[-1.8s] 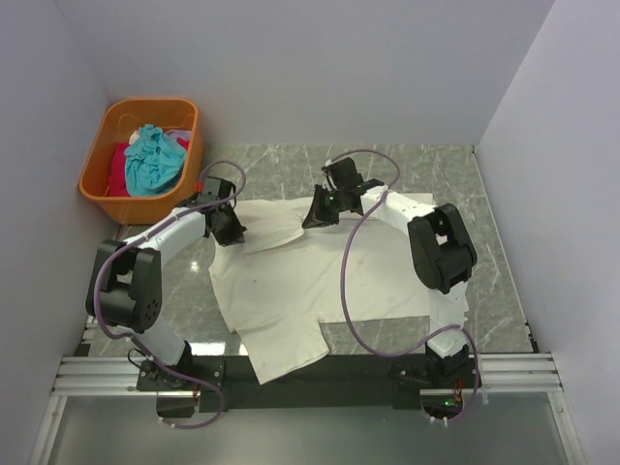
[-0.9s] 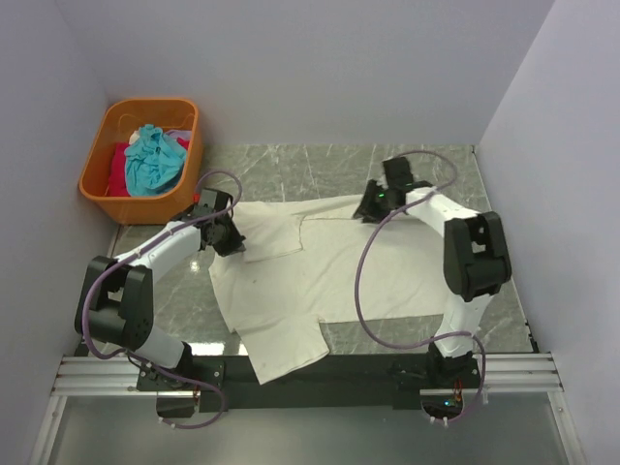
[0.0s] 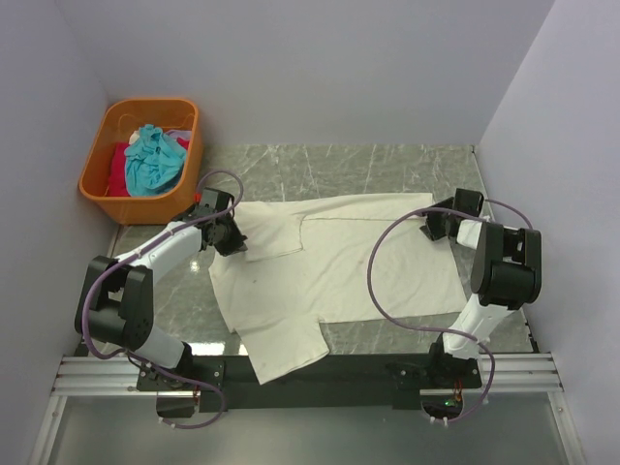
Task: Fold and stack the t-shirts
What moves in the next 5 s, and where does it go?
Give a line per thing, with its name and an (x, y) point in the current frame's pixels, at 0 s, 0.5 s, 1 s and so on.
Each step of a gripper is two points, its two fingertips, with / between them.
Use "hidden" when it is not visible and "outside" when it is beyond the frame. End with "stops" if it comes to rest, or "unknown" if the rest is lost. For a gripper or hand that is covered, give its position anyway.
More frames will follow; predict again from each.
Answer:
robot's left gripper: (246, 247)/(246, 247) (246, 248)/(246, 248) (245, 246)/(245, 246) (247, 247)/(247, 247) (237, 259)/(254, 244) (222, 221)/(239, 209) (222, 210)/(233, 204) (222, 212)/(226, 210) (221, 213)/(224, 212) stops
robot's right gripper: (417, 213)/(422, 227) (425, 216)/(426, 221) (433, 215)/(433, 215) (435, 217)/(435, 217) (428, 209)/(439, 222) (342, 209)/(352, 213) (304, 235)/(312, 238) (295, 241)/(303, 244) (294, 246)/(300, 248) (300, 252)/(300, 252) (310, 251)/(310, 251)

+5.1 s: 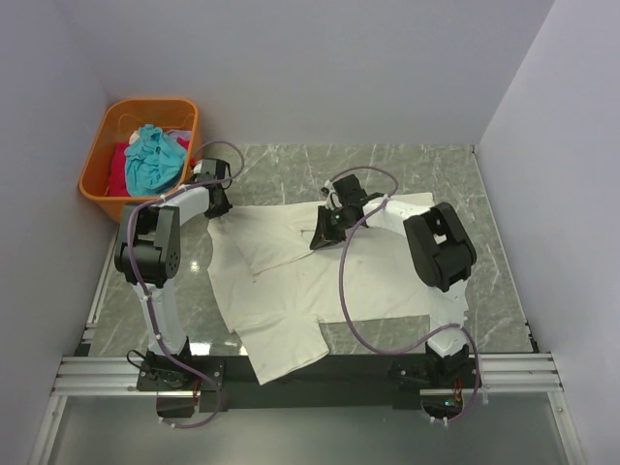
white t-shirt: (325, 274) (325, 274) (325, 274) (325, 274) (325, 274) (325, 274) (325, 274) (325, 274) (325, 274) (328, 267) (331, 255)
robot's left gripper: (218, 212)/(220, 211) (216, 212)/(219, 210) (213, 212)/(221, 209) (215, 203)/(230, 196) (235, 207)/(246, 203) (243, 192)/(255, 186) (232, 179)/(255, 167) (215, 261)/(237, 249) (223, 269)/(244, 258) (235, 255)/(254, 247) (235, 238)/(256, 228)
robot's right gripper: (311, 248)/(312, 248) (315, 248)/(322, 248) (284, 246)/(295, 243) (356, 197)/(368, 200) (412, 200)/(419, 208) (427, 185)/(435, 194) (439, 179)/(451, 189) (414, 237)/(428, 244) (398, 252)/(411, 256) (397, 246)/(409, 250) (405, 235)/(418, 241)

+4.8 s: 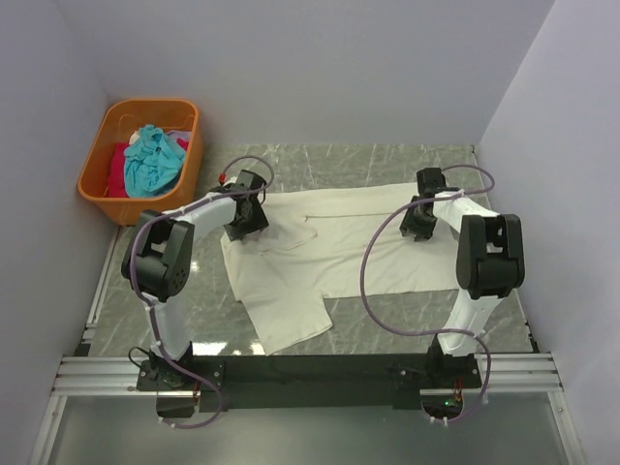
white t-shirt: (331, 256) (331, 255) (331, 255) (331, 255) (331, 255) (331, 255) (331, 255) (332, 260) (331, 249) (330, 241) (329, 235)
robot's left gripper: (241, 237)/(260, 228) (223, 264)/(245, 252) (228, 291)/(241, 284) (232, 298)/(241, 293) (239, 294)/(239, 294) (241, 293)/(241, 293) (240, 294)/(240, 294) (236, 299)/(236, 299) (233, 280)/(233, 280) (231, 259)/(231, 259) (231, 247)/(231, 247)
robot's right gripper: (403, 234)/(415, 239) (410, 238)/(426, 246) (414, 257)/(429, 265) (423, 259)/(438, 268) (441, 276)/(453, 287) (449, 283)/(459, 294) (457, 286)/(457, 286) (462, 286)/(462, 286) (464, 266)/(464, 266) (453, 239)/(453, 239) (452, 230)/(452, 230)

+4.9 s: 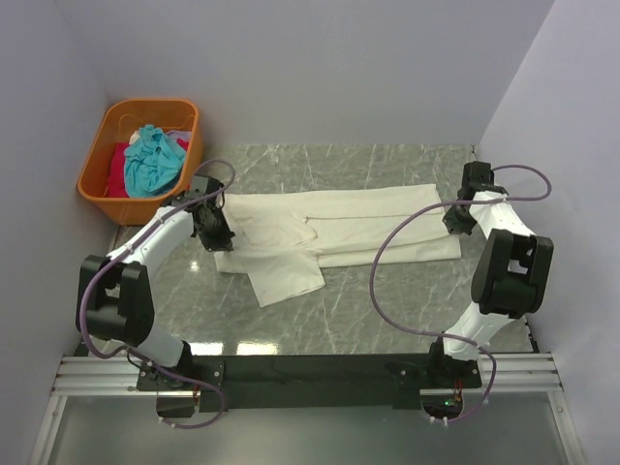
robot's left gripper: (231, 248)/(231, 248) (232, 246)/(232, 246) (231, 240)/(231, 240) (221, 239)/(237, 233) (232, 254)/(258, 243) (251, 290)/(273, 280) (263, 291)/(276, 285) (270, 267)/(270, 267) (268, 214)/(268, 214) (269, 206)/(269, 206) (271, 217)/(271, 217)
robot's right gripper: (452, 231)/(452, 231) (448, 230)/(448, 230) (446, 228)/(446, 228) (439, 223)/(449, 230) (376, 221)/(392, 228) (326, 261)/(338, 266) (314, 270)/(324, 274) (313, 259)/(313, 259) (312, 214)/(312, 214) (316, 211)/(316, 211) (316, 209)/(317, 209)

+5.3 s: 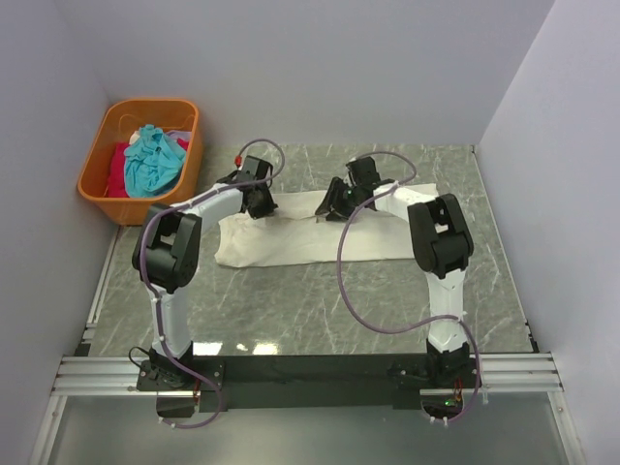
white t-shirt: (330, 227) (330, 227) (330, 227) (330, 227) (330, 227) (330, 227) (330, 227) (330, 227) (330, 229) (330, 235) (330, 241)
robot's left gripper: (273, 212)/(273, 212) (276, 193)/(277, 193) (277, 196)/(278, 196) (279, 198)/(281, 197) (252, 205)/(276, 195) (215, 262)/(239, 247) (216, 267)/(233, 253) (221, 262)/(221, 262) (220, 262)/(220, 262) (216, 273)/(216, 273) (200, 269)/(218, 248)
robot's right gripper: (316, 212)/(326, 218) (332, 210)/(346, 213) (339, 229)/(354, 232) (340, 228)/(354, 230) (354, 225)/(369, 228) (409, 238)/(424, 251) (432, 253)/(443, 270) (444, 249)/(451, 268) (447, 255)/(447, 257) (457, 269)/(457, 270) (445, 239)/(453, 251)

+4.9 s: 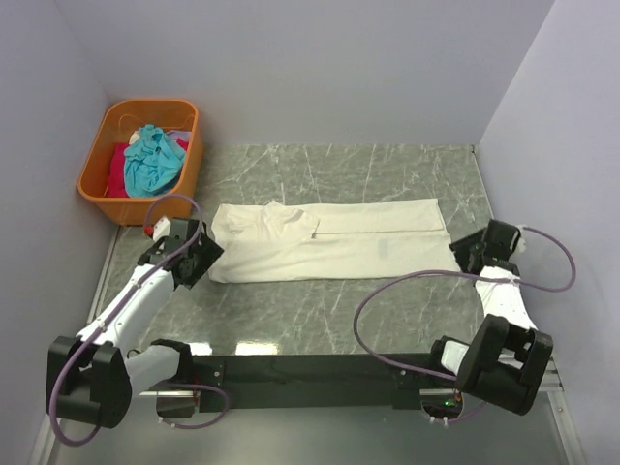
robot's left gripper: (200, 275)/(218, 254) (223, 253)/(235, 240) (214, 266)/(231, 250) (244, 192)/(259, 190) (269, 184)/(280, 186) (274, 197)/(281, 198) (278, 198)/(278, 198) (277, 189)/(277, 189) (277, 187)/(277, 187) (276, 194)/(276, 194) (279, 215)/(279, 215)
robot's right gripper: (451, 245)/(458, 258) (425, 223)/(433, 233) (435, 230)/(443, 242) (392, 210)/(406, 219) (361, 225)/(376, 231) (358, 227)/(372, 232) (357, 227)/(372, 232) (357, 228)/(372, 233) (357, 230)/(372, 235) stops

